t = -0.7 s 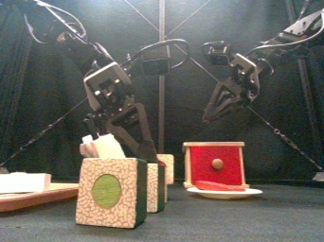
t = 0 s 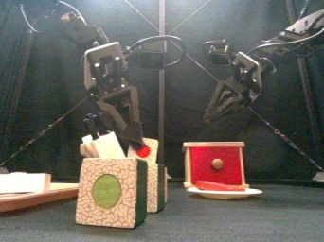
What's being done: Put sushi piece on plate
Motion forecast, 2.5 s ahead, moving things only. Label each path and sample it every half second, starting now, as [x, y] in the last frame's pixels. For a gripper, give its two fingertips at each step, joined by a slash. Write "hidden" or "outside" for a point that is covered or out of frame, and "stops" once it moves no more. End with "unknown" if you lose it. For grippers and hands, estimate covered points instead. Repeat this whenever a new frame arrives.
sushi piece with red centre: [143, 152] [121, 129] [65, 138] [1, 149] hidden hidden
left gripper: [139, 150]/[135, 148] [118, 124]/[115, 126] [64, 131]/[59, 133] [0, 139]/[0, 141] outside outside

